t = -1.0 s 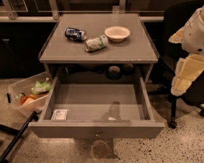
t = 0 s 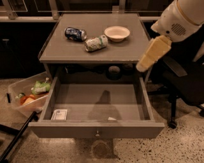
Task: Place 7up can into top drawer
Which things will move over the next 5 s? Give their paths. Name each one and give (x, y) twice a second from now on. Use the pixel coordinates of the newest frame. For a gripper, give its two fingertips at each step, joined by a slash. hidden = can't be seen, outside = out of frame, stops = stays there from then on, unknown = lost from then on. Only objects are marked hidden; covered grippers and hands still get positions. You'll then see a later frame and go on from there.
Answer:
robot gripper: (140, 68)/(152, 28) (115, 51)/(135, 20) (113, 48)/(135, 19) (106, 48)/(125, 23) (94, 47)/(106, 31) (87, 43)/(101, 32) (85, 44)/(98, 33) (84, 46)/(97, 34) (85, 47)/(97, 35) (83, 48)/(95, 36) (82, 49)/(93, 37)

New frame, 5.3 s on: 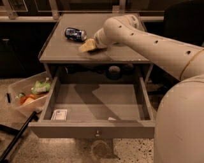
7up can: (96, 43) (96, 43) (95, 42) (95, 41) (97, 40) (98, 37) (105, 37) (110, 47) (112, 56) (108, 46) (109, 46)
robot gripper: (81, 50)/(91, 37) (80, 49)/(88, 37) (81, 47)/(85, 38) (84, 46)/(86, 38) (87, 45)/(90, 37) (88, 45)/(90, 36) (95, 45)/(97, 36) (101, 55)/(102, 46) (104, 67)/(105, 59) (118, 78)/(117, 70) (126, 84)/(124, 76)

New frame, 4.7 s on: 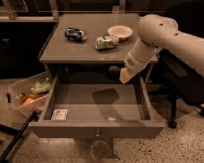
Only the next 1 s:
7up can: (107, 42) (110, 47) (113, 51)
robot gripper: (123, 82)/(121, 74) (126, 83)/(124, 75) (126, 79)/(124, 71)

